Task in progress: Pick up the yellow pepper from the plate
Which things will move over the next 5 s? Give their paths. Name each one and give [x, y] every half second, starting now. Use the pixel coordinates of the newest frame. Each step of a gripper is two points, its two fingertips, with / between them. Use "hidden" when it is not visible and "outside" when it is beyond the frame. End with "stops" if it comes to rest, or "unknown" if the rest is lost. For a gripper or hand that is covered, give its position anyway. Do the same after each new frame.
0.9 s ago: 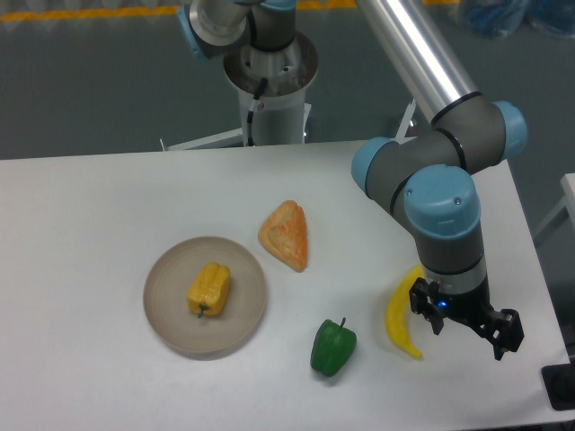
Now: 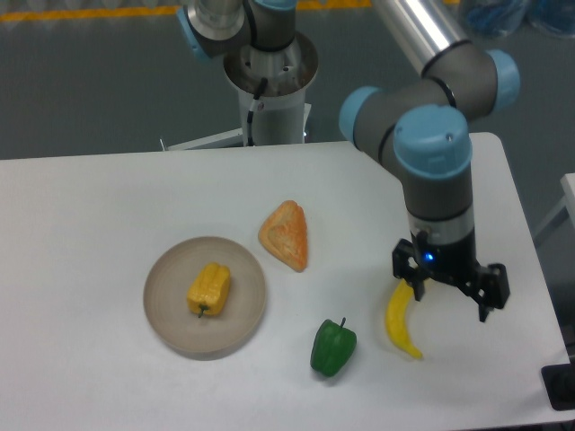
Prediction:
yellow pepper: [208, 289] [208, 289] [208, 289] [208, 289] [208, 289] [207, 290] [205, 292] [203, 294] [285, 286] [376, 259] [389, 256]
gripper: [496, 323]/[436, 303] [370, 271]/[313, 260] [264, 268]/[214, 256] [245, 277]/[197, 264] [234, 282]/[188, 267] [230, 291]/[186, 277] [221, 293]/[195, 284] [217, 294]/[198, 287] [297, 289]/[274, 283] [393, 259]/[371, 251] [405, 257]/[384, 249]

